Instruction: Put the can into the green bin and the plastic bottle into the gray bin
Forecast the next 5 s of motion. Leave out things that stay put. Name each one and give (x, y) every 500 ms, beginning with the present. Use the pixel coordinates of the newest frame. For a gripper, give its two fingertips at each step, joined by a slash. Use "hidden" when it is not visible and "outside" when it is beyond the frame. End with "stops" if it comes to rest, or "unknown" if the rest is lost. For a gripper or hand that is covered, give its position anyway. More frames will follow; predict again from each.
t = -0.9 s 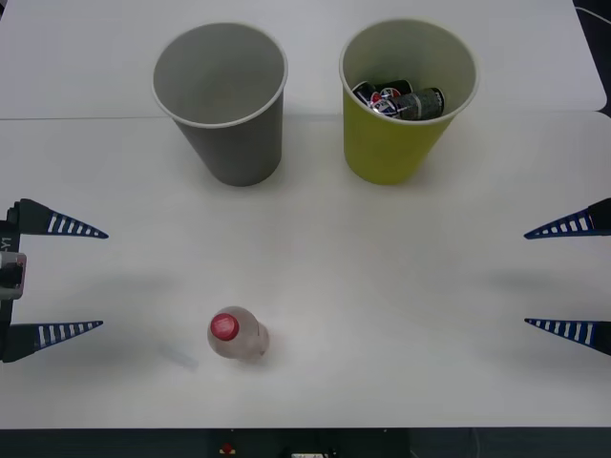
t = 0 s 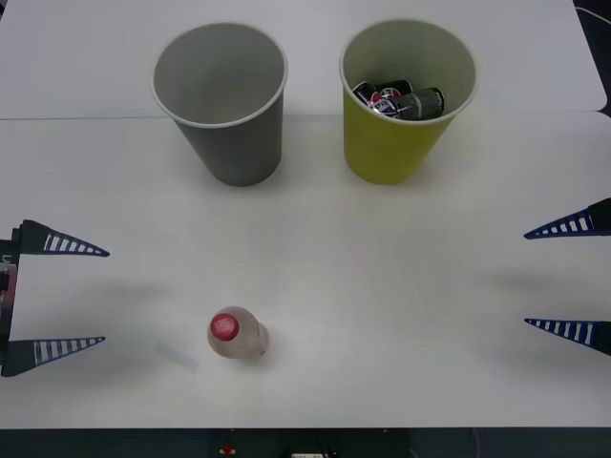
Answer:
plastic bottle with red cap: (238, 334) (238, 334) (238, 334) (238, 334) (238, 334) (238, 334) (241, 331) (239, 326) (228, 312) (214, 284) (193, 243)
robot's left gripper: (101, 338)/(105, 261) (116, 356)/(125, 282) (143, 358)/(154, 287) (178, 365)/(188, 295) (222, 370)/(230, 301) (255, 370)/(261, 302) (259, 354)/(262, 317) (259, 340)/(260, 325) (247, 327)/(247, 311) (236, 303)/(236, 288) (212, 263)/(210, 250)

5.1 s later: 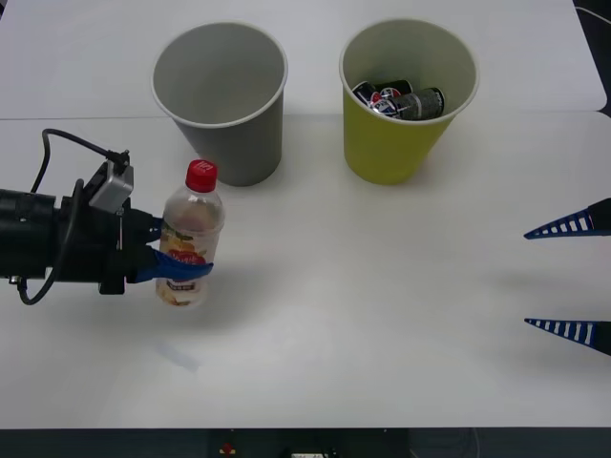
plastic bottle with red cap: (190, 238) (179, 196) (171, 128) (170, 58) (185, 26) (200, 23) (209, 33) (221, 95) (227, 124) stops
robot's left gripper: (209, 258)/(207, 245) (202, 221)/(196, 211) (195, 155)/(187, 146) (187, 80)/(178, 72) (199, 45)/(188, 39) (220, 32)/(210, 27) (221, 36)/(190, 19) (217, 59)/(183, 29) (177, 114)/(167, 65) (150, 203)/(156, 139) (123, 257)/(142, 189)

